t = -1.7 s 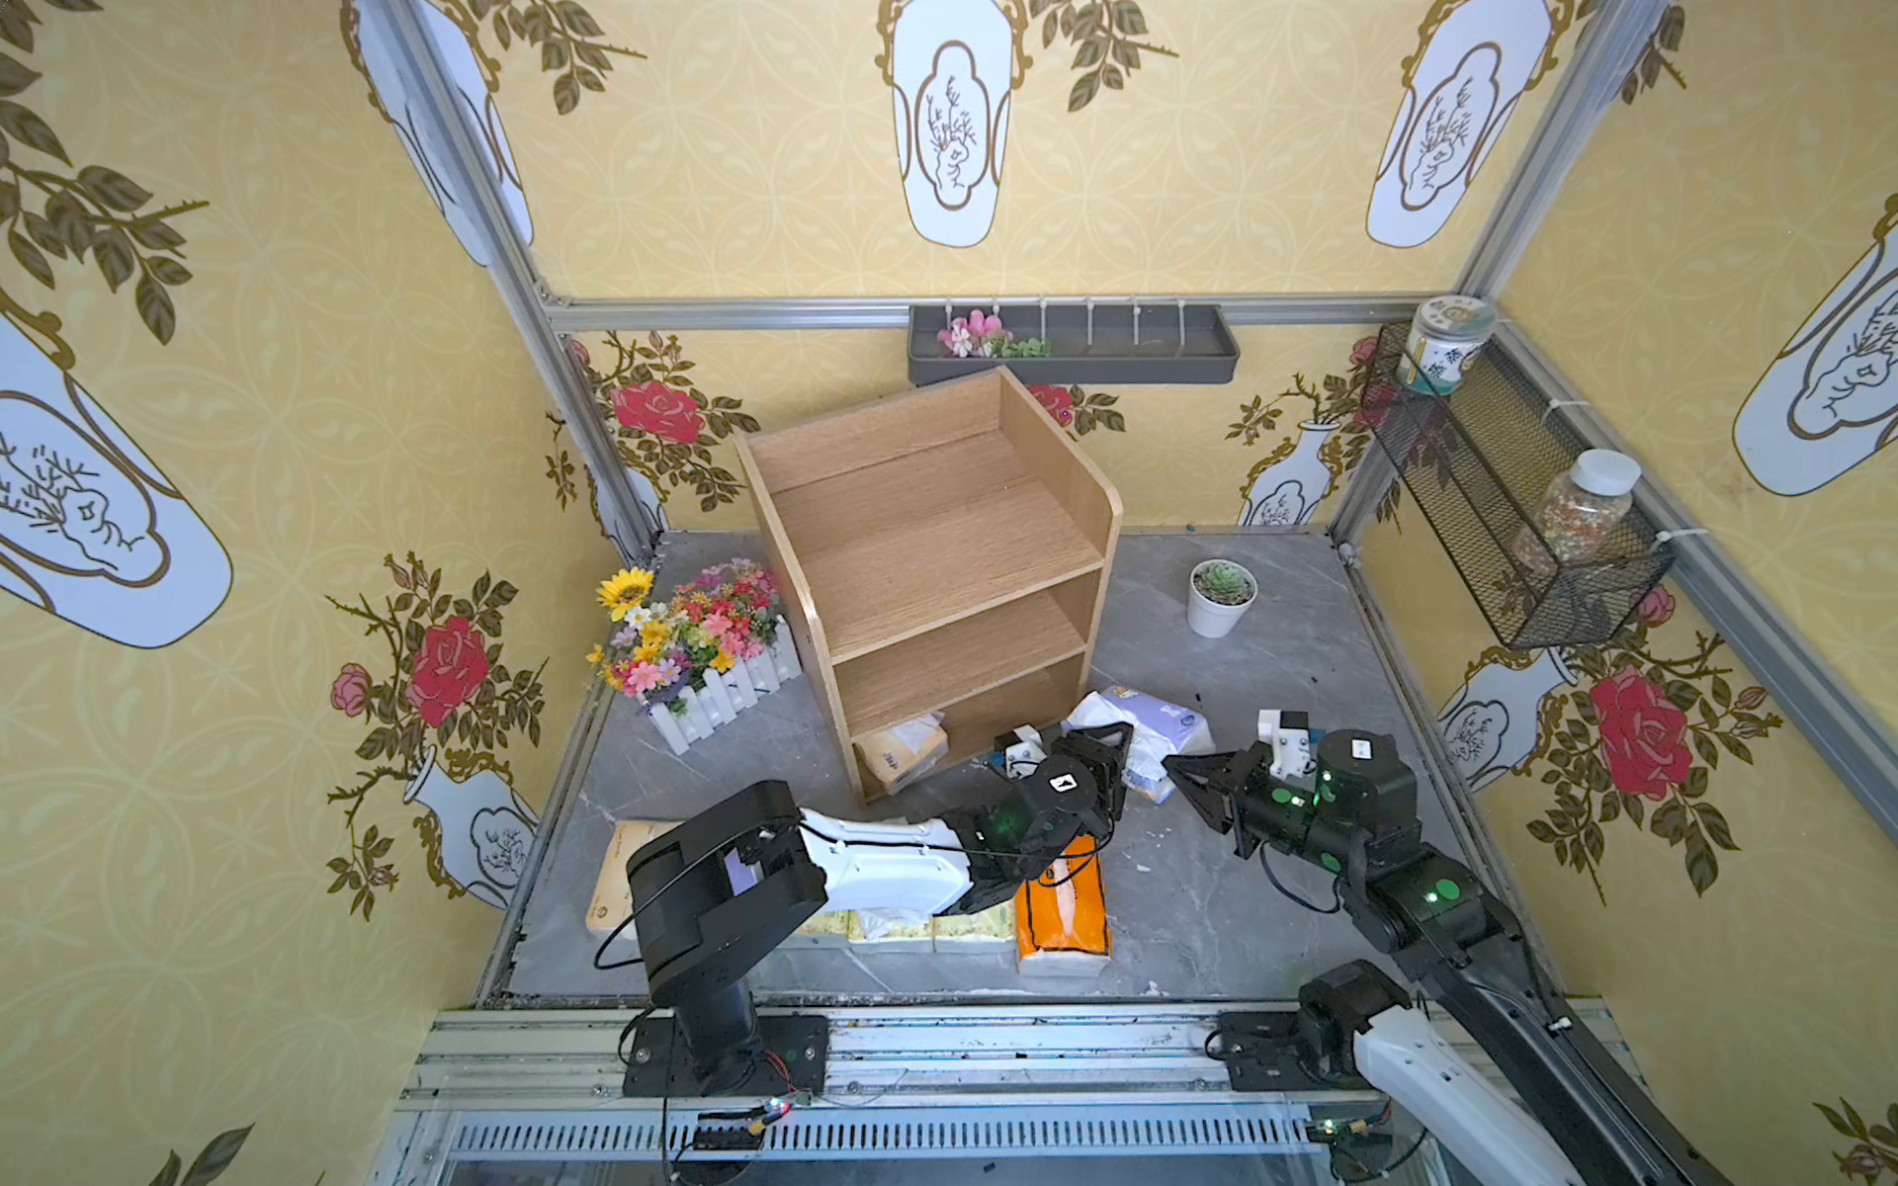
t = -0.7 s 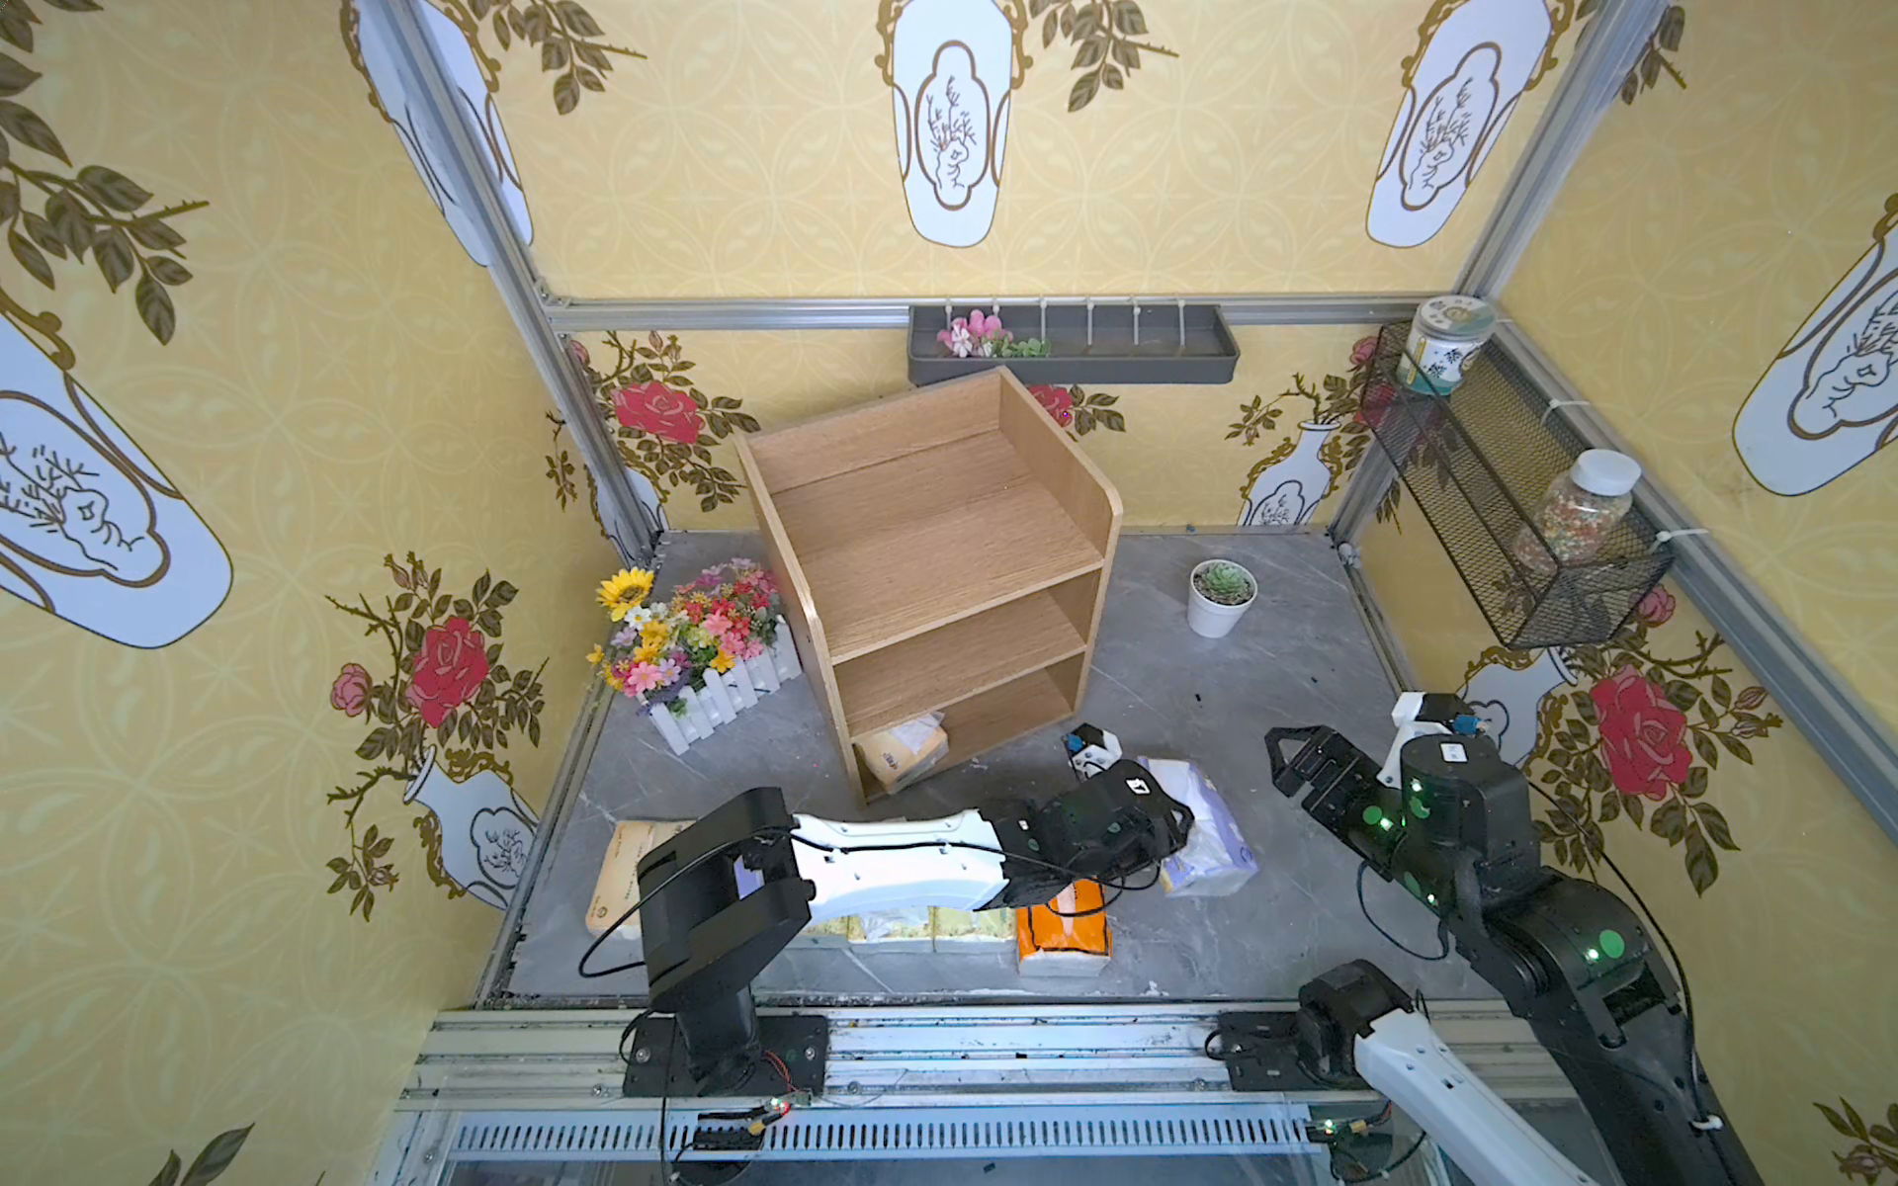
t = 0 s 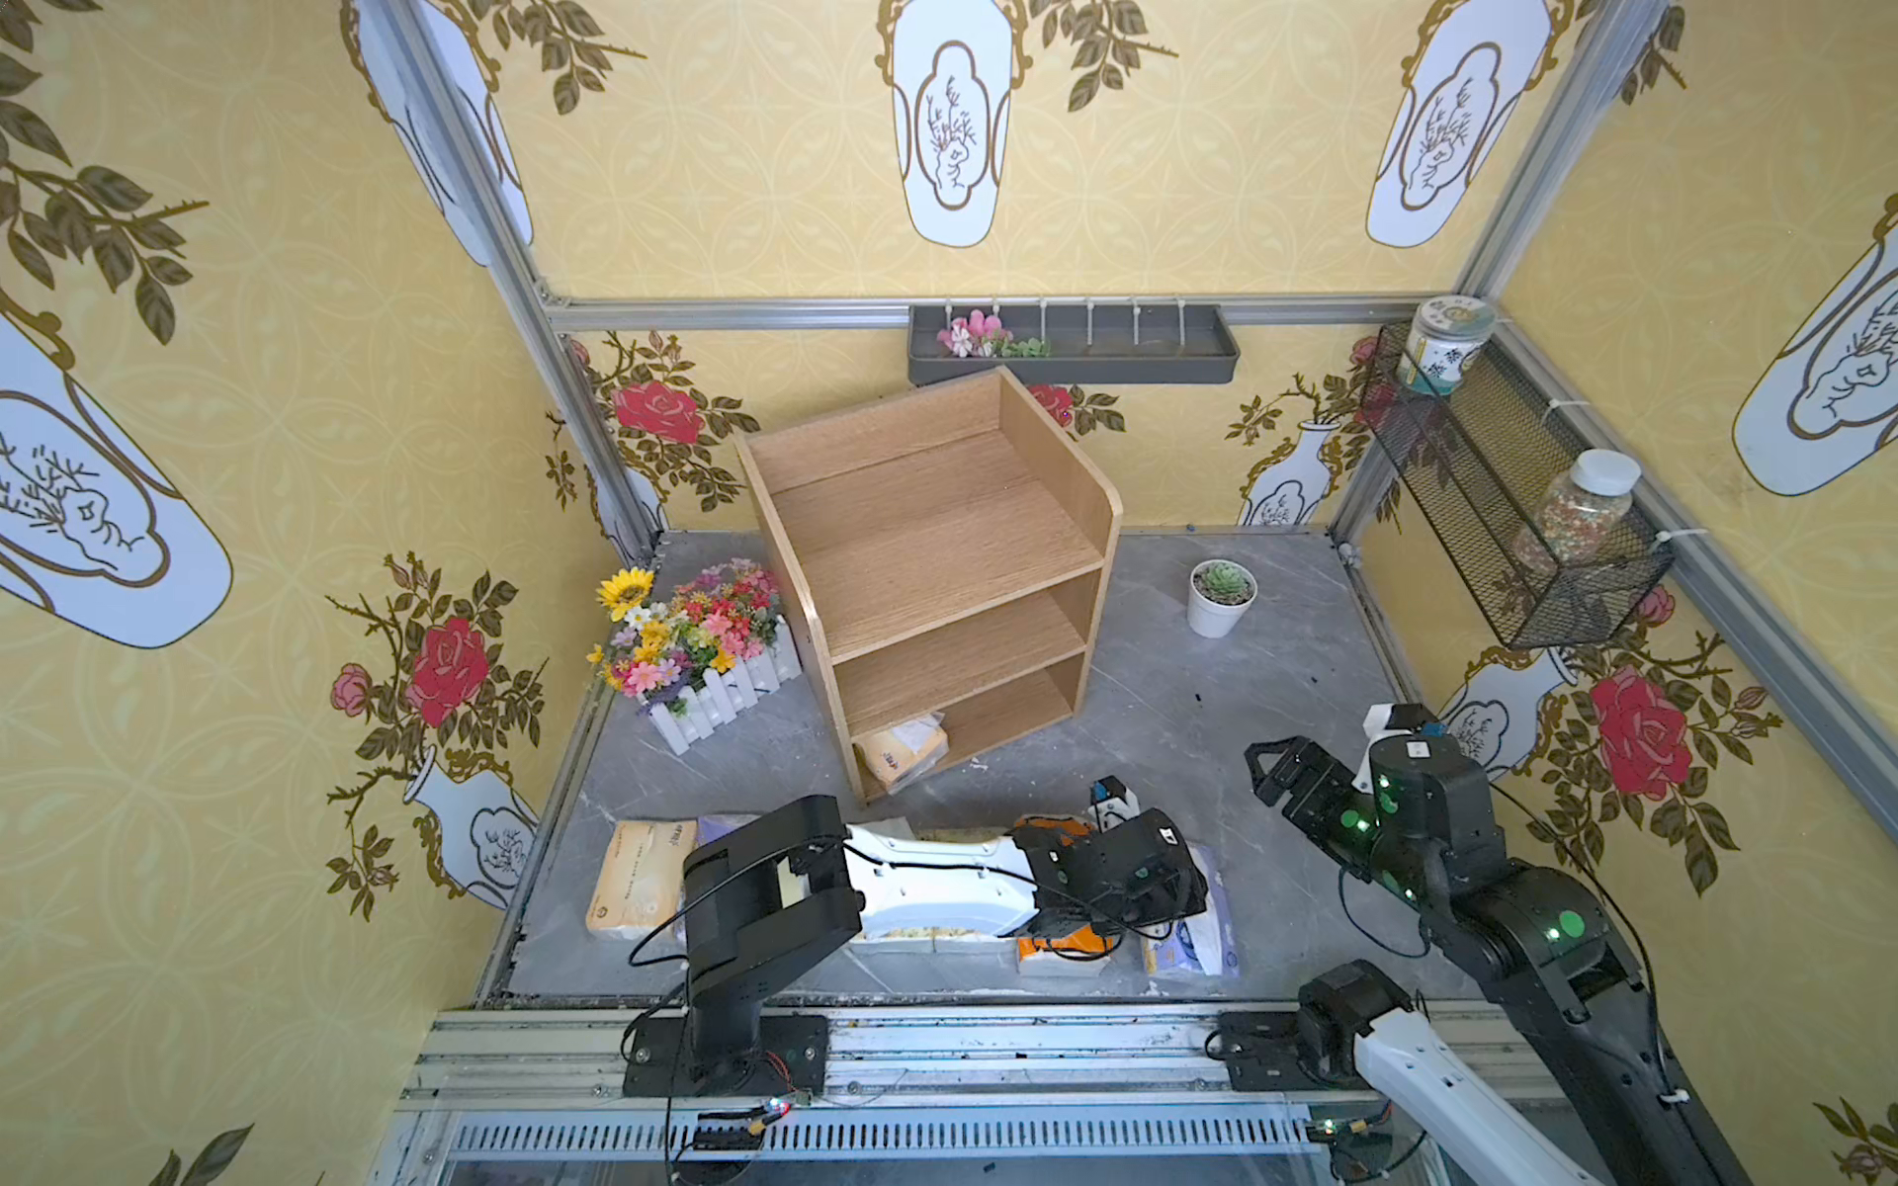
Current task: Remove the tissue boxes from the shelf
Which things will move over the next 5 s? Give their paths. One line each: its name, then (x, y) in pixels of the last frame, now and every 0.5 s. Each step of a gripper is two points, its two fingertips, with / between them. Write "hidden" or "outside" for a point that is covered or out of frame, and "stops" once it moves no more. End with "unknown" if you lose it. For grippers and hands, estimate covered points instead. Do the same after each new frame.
purple tissue pack with white tissue: (1183, 910) (1164, 909) (1149, 907) (1136, 905) (1105, 898) stops
orange tissue pack: (1062, 895) (1062, 895) (1060, 895) (1048, 891) (1018, 883) stops
pale yellow tissue pack: (973, 887) (973, 887) (972, 887) (962, 885) (932, 881) stops
yellow tissue pack with white tissue: (890, 884) (890, 884) (889, 884) (879, 883) (849, 880) (842, 878) hidden (842, 878) stops
yellow tissue pack: hidden hidden (806, 884) (796, 883) (767, 881) stops
purple patterned tissue pack: (727, 878) (727, 878) (726, 878) (717, 878) (688, 878) stops
beige tissue pack: (641, 878) (641, 878) (640, 878) (631, 878) (602, 881) stops
robot's left gripper: (1146, 900)/(1206, 884) (1077, 833)/(1145, 807) (991, 799)/(1040, 765) (971, 790)/(1013, 756) (949, 787)/(989, 750) (886, 820)/(922, 773) (811, 846)/(845, 795) stops
robot's right gripper: (1249, 750)/(1308, 798) (1205, 777)/(1264, 824) (1160, 841)/(1220, 886) (1123, 844)/(1171, 889) (1082, 851)/(1133, 886) (1094, 793)/(1150, 806) (990, 783)/(1021, 794) (945, 767)/(965, 778) (942, 739)/(960, 751) stops

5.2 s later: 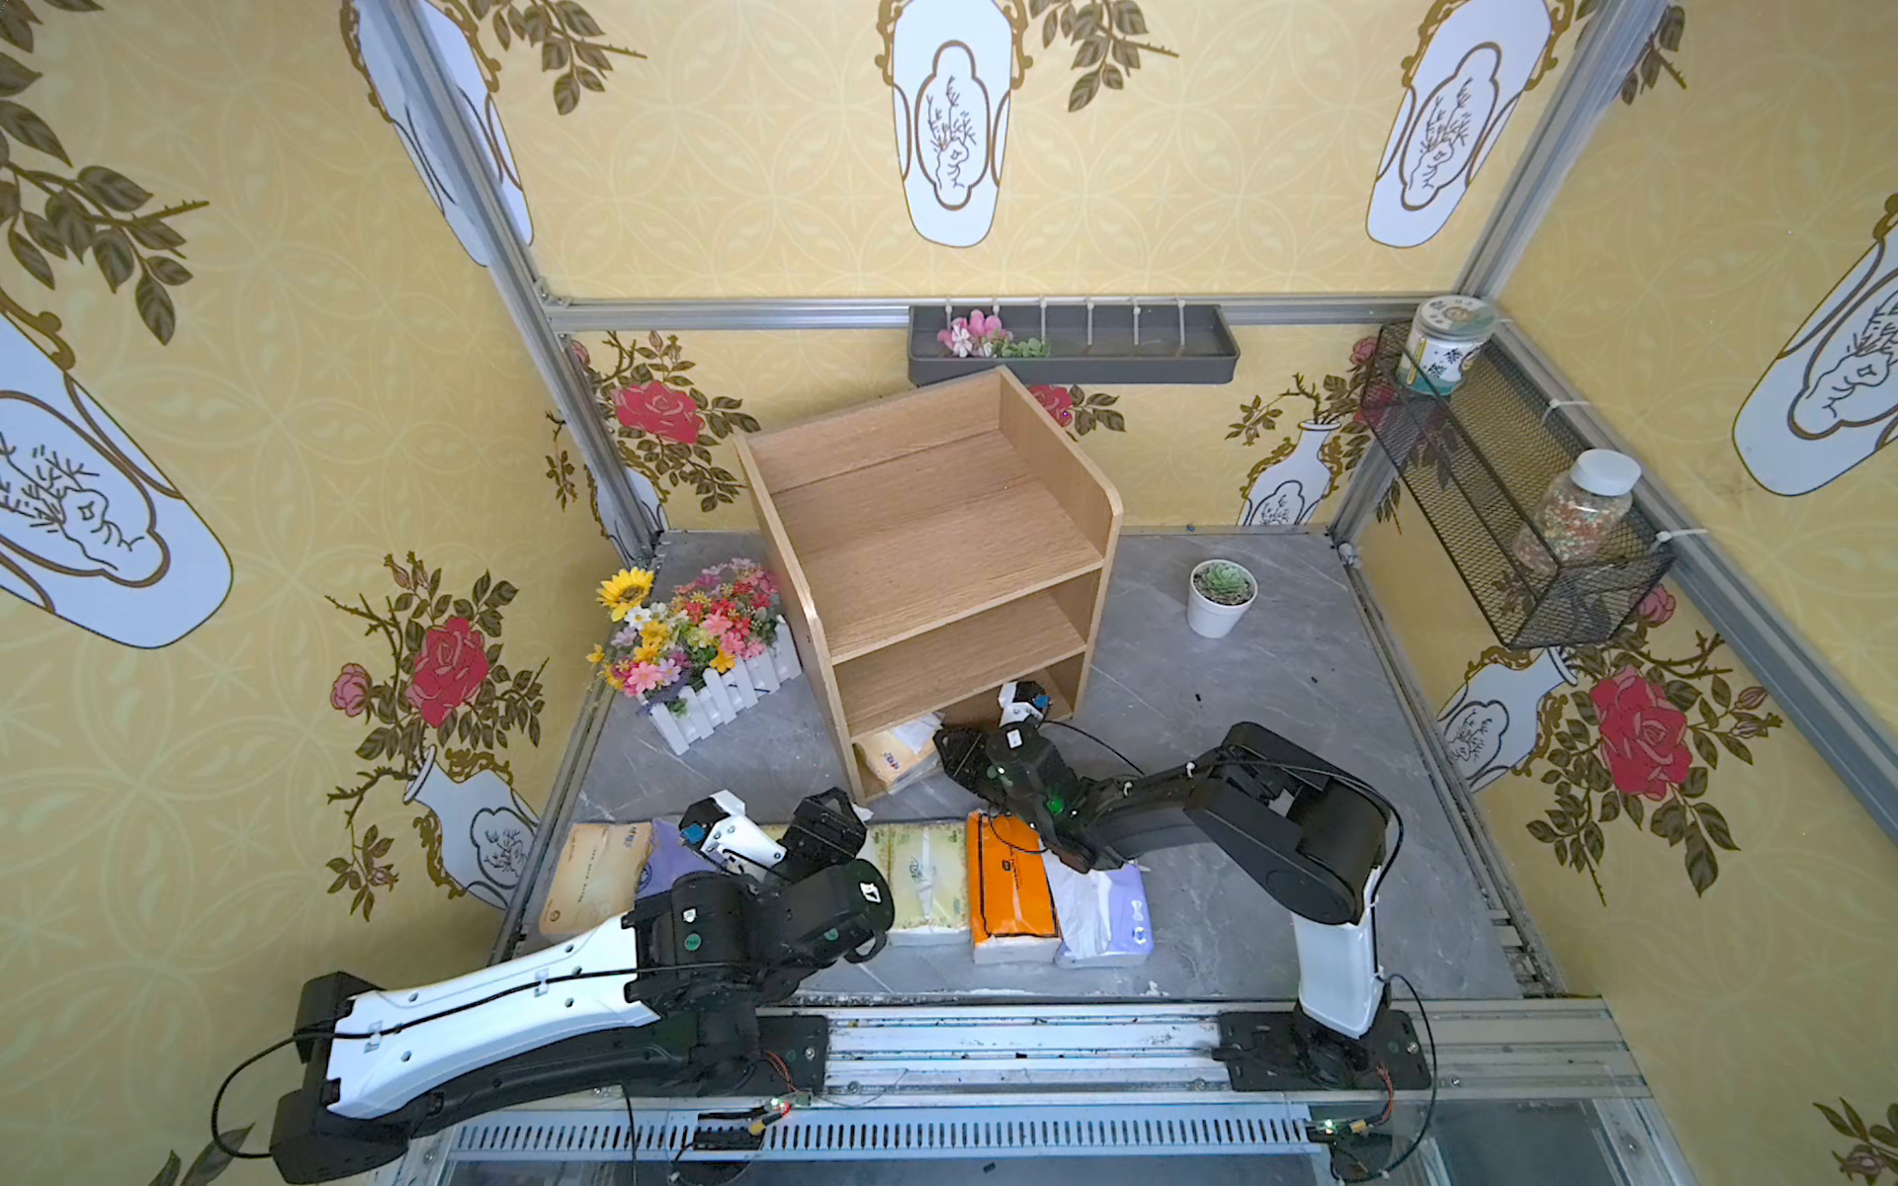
peach tissue pack with white tissue: (902, 747) (905, 747) (916, 747) (943, 744) (962, 744) (975, 746) (987, 747) (1007, 744) (1038, 734) (1059, 726) (1072, 720)
robot's left gripper: (810, 845)/(842, 795) (813, 846)/(844, 796) (824, 841)/(854, 791) (830, 837)/(859, 788) (869, 824)/(897, 775) (906, 804)/(923, 754) (925, 796)/(933, 744) (957, 794)/(956, 738) (1023, 779)/(1009, 711) (1056, 762)/(1042, 719) (1051, 736)/(1043, 716)
robot's right gripper: (938, 733)/(949, 741) (945, 738)/(947, 739) (953, 733)/(955, 734) (985, 738)/(986, 739) (1004, 730)/(1005, 731) (1009, 728)/(1010, 729) (1019, 724)/(1020, 726) (1043, 721)/(1044, 723) (1080, 709)/(1080, 711) (1108, 718)/(1108, 720) (1128, 730)/(1129, 731)

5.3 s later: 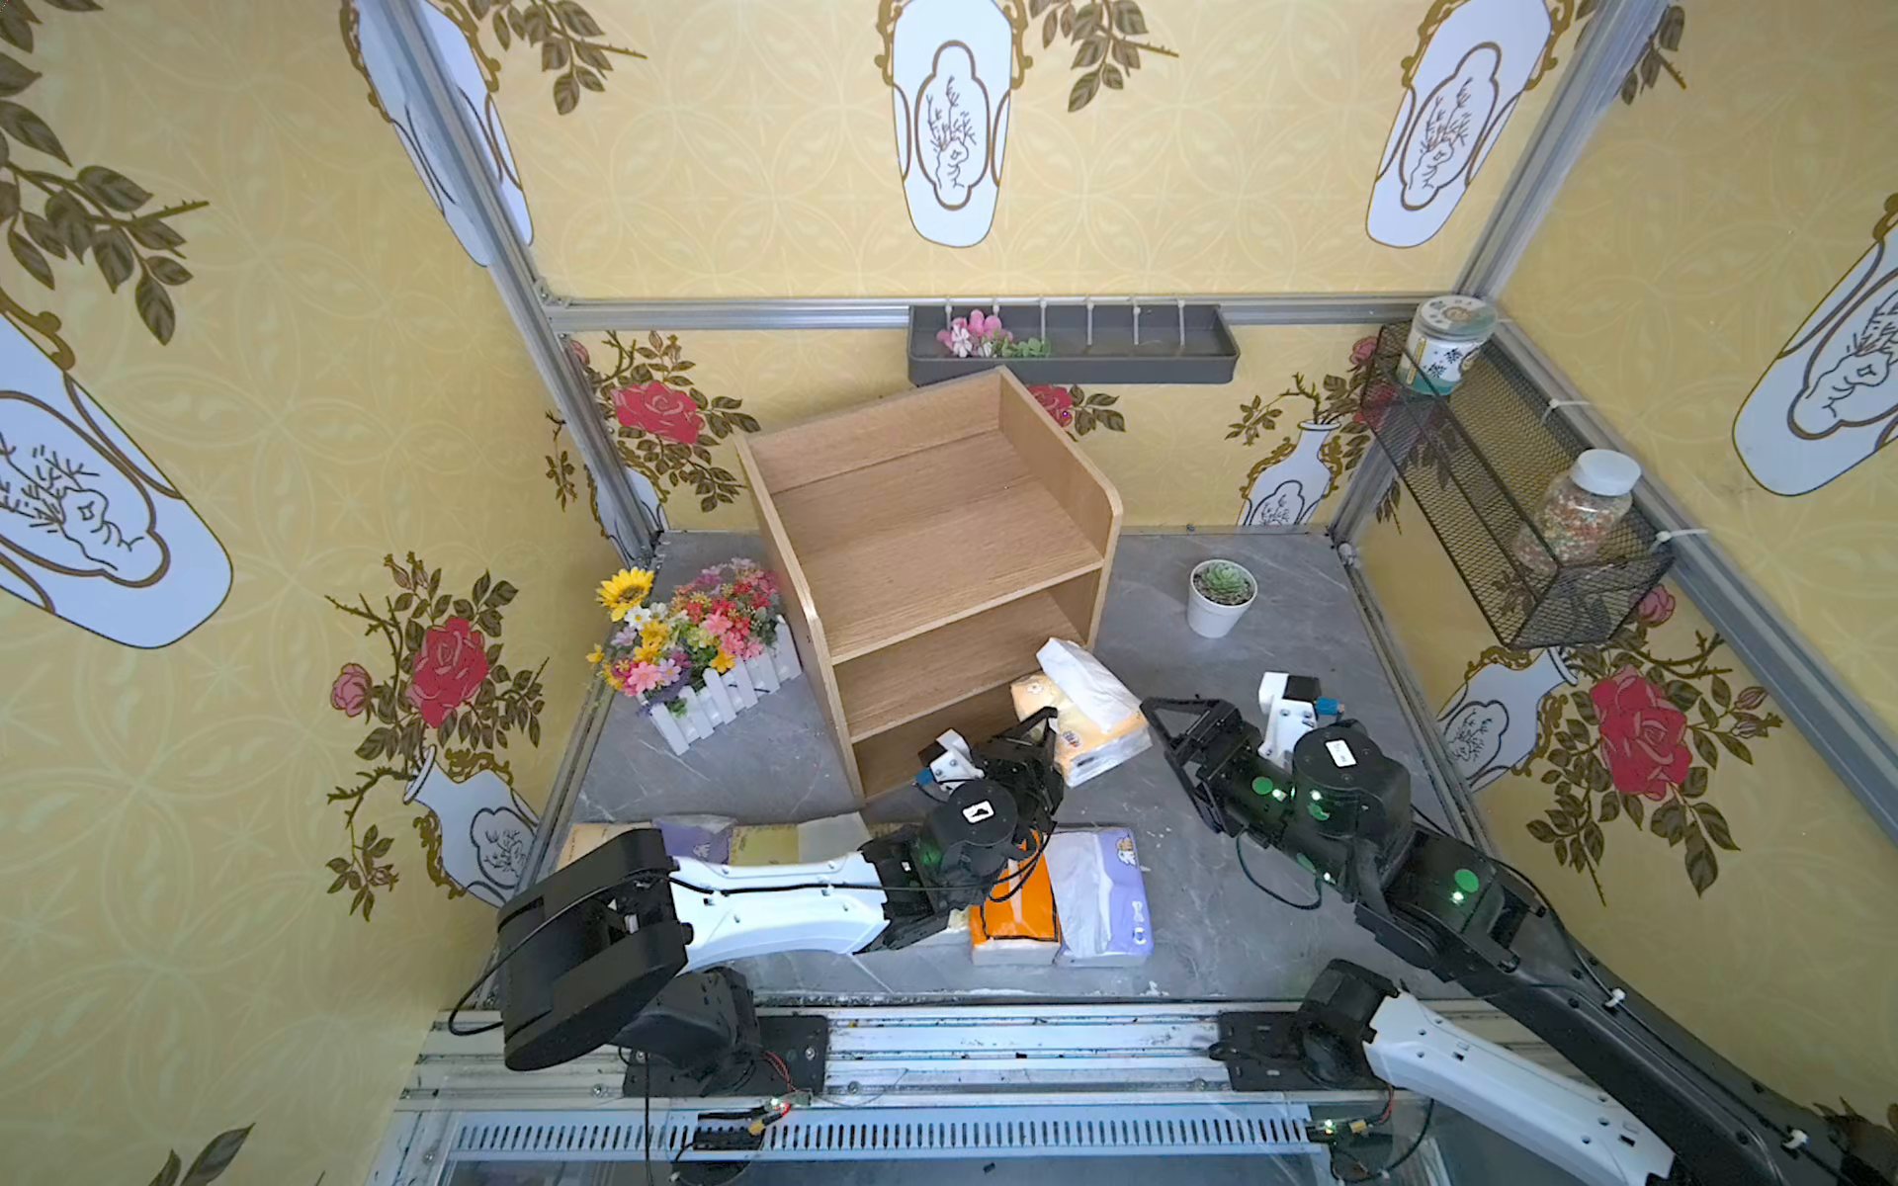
peach tissue pack with white tissue: (1079, 715) (1194, 820) (1229, 884) (1220, 897) (1211, 898) stops
robot's left gripper: (1061, 730)/(1055, 711) (1166, 799)/(1175, 782) (1216, 892)/(1232, 878) (1195, 887)/(1219, 867) (1160, 898)/(1203, 862) (1049, 858)/(1096, 818) (895, 858)/(951, 824) (810, 849)/(859, 811) (723, 788)/(771, 739) (648, 748)/(686, 693) (651, 749)/(719, 703)
robot's right gripper: (1145, 704)/(1166, 749) (1222, 685)/(1272, 720) (1251, 693)/(1305, 726) (1248, 696)/(1302, 728) (1243, 700)/(1299, 733) (1215, 707)/(1277, 740) (1224, 701)/(1288, 740) (1231, 701)/(1293, 742) (1224, 704)/(1288, 744) (1249, 707)/(1318, 755) (1247, 714)/(1324, 737)

